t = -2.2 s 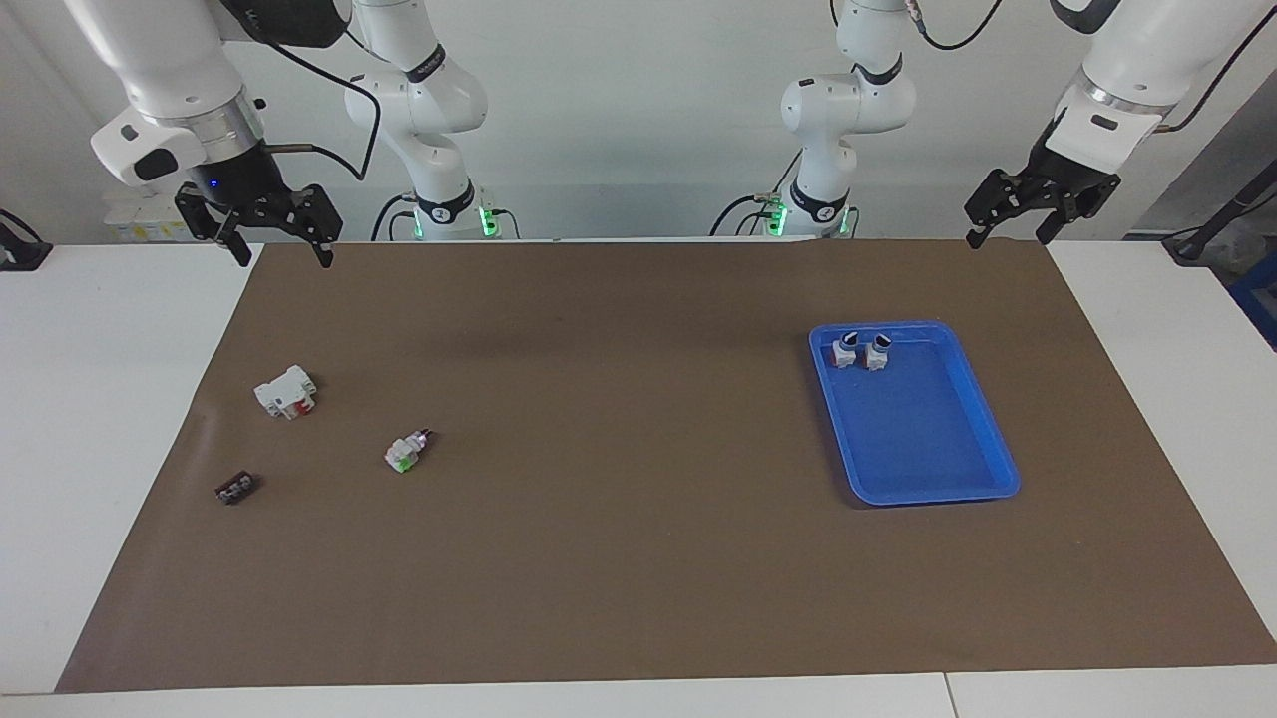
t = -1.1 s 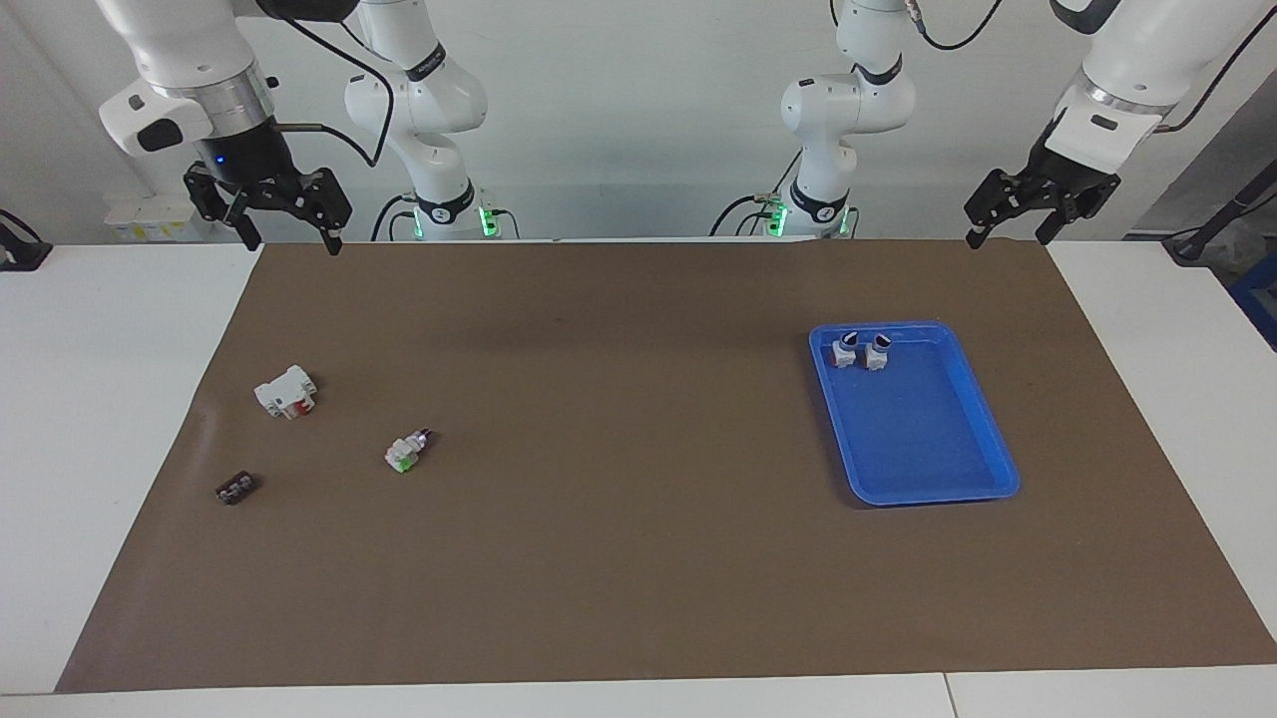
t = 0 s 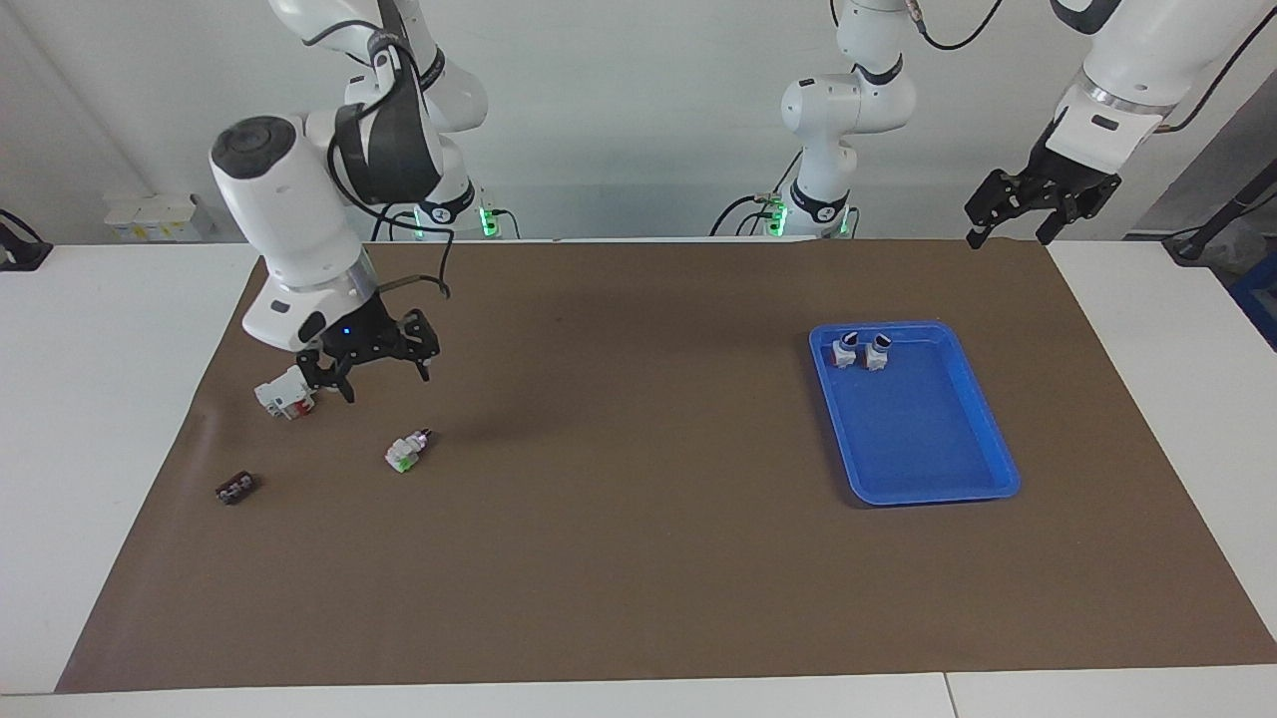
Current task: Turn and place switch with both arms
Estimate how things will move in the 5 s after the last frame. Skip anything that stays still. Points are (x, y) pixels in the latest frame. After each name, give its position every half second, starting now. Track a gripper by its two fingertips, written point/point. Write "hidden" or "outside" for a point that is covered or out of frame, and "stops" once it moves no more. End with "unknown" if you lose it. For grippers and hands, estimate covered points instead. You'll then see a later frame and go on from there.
white and green rotary switch: (407, 451) (407, 451) (407, 451) (405, 452) (405, 453) (411, 447) (480, 399) (593, 315) (691, 247) (721, 231) (722, 233)
robot's left gripper: (977, 243)/(1042, 239) (977, 243)/(1042, 239) (977, 243)/(1042, 239) (977, 243)/(1042, 239) (975, 243)/(1040, 238) (968, 243)/(1034, 239) (930, 243)/(999, 244) (879, 245)/(936, 260) (807, 242)/(852, 276) (774, 195)/(802, 241) (767, 191)/(789, 231)
robot's right gripper: (353, 396)/(422, 376) (377, 454)/(439, 434) (373, 449)/(428, 449) (378, 461)/(421, 467) (384, 457)/(422, 464) (404, 456)/(420, 462) (462, 409)/(468, 424) (582, 313)/(581, 332) (699, 238)/(701, 256) (719, 228)/(718, 248) (718, 230)/(717, 250)

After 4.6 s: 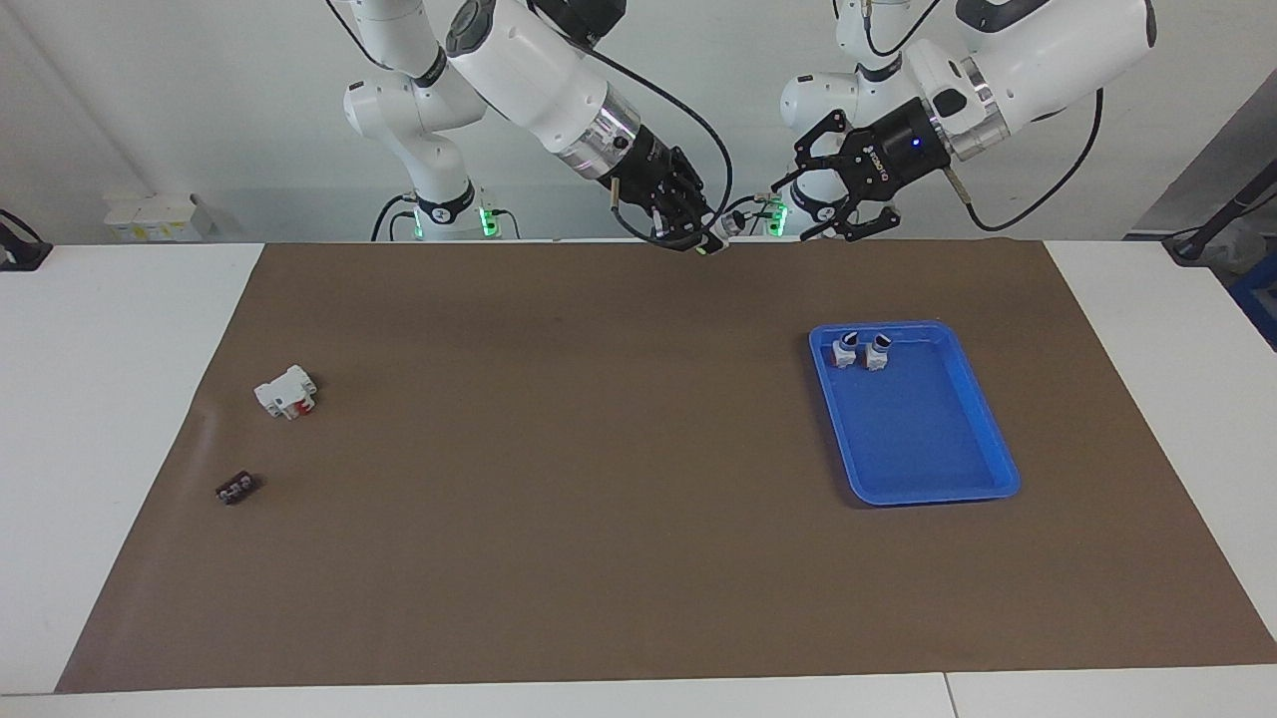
robot's left gripper: (776, 189)/(803, 235) (761, 193)/(784, 233) (756, 202)/(776, 235) (738, 206)/(754, 236) (738, 210)/(750, 231) (741, 216)/(745, 222) (743, 208)/(747, 214) stops

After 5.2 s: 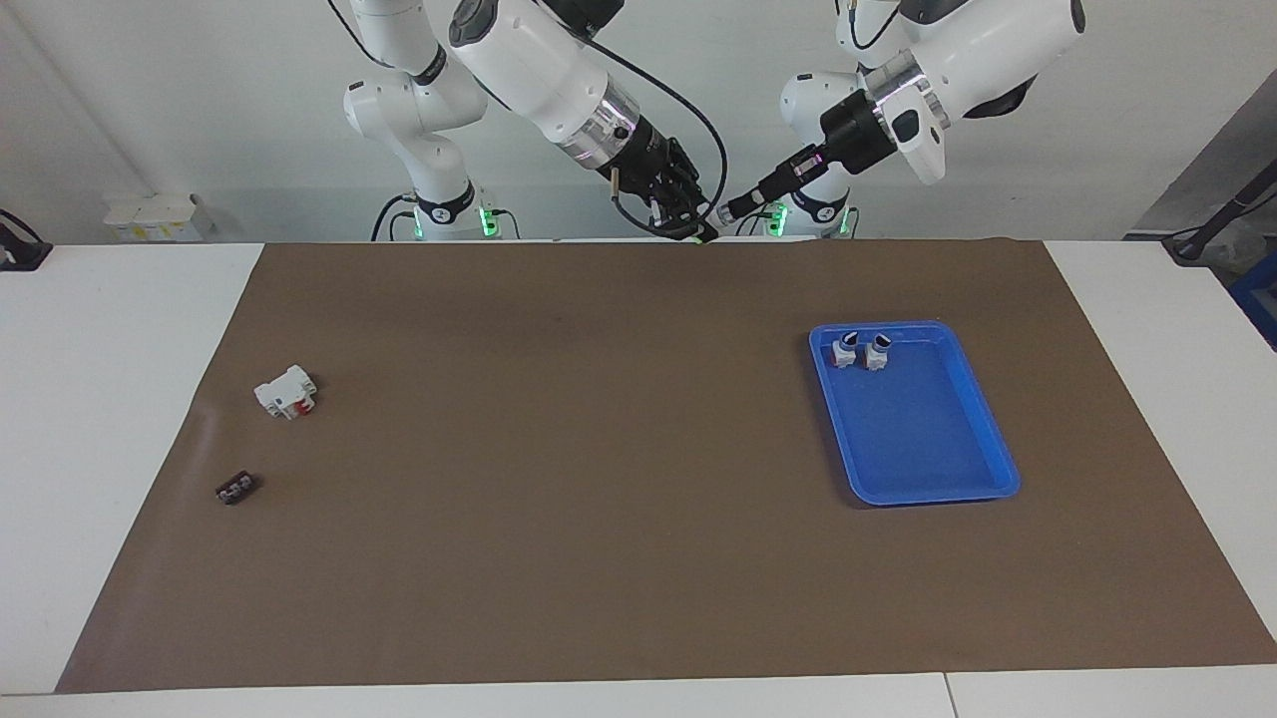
white and green rotary switch: (716, 219) (716, 219) (720, 224) (725, 232) (753, 254) (824, 294) (856, 356) (859, 379) stops
robot's left gripper: (740, 209)/(742, 207) (740, 210)/(742, 208) (743, 213)/(744, 211) (749, 218)/(750, 215) (777, 241)/(780, 239) (849, 280)/(853, 279) (870, 351)/(873, 349) (877, 371)/(880, 370) (865, 375)/(884, 368) (883, 342)/(938, 337) (934, 269)/(1001, 270)
robot's right gripper: (714, 218)/(713, 237) (714, 219)/(713, 238) (716, 222)/(716, 241) (712, 215)/(712, 246) (687, 203)/(694, 252) (602, 213)/(626, 248) (507, 240)/(548, 264) (380, 248)/(436, 262) (276, 230)/(349, 241) (240, 237)/(312, 248) (245, 237)/(317, 248)

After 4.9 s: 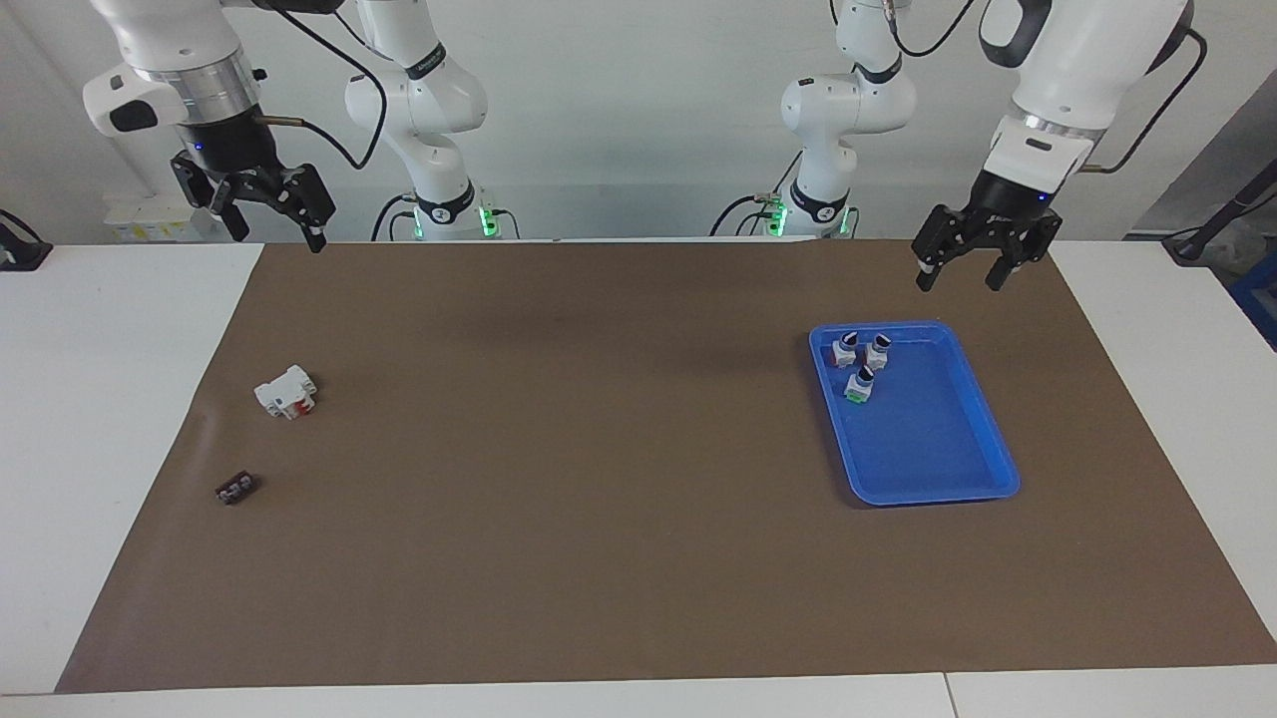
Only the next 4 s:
robot's left gripper: (925, 288)/(990, 287) (951, 236)/(1023, 241) (956, 228)/(1028, 236) (956, 226)/(1029, 234) (963, 228)/(1037, 236) (974, 226)/(1047, 232) (959, 214)/(1033, 221) (953, 199)/(1026, 205) (964, 200)/(1036, 204)
robot's right gripper: (245, 237)/(317, 248) (249, 238)/(322, 248) (250, 238)/(322, 248) (251, 238)/(323, 248) (251, 238)/(324, 248) (252, 238)/(324, 248) (265, 238)/(339, 247) (258, 233)/(330, 243) (270, 235)/(342, 244)

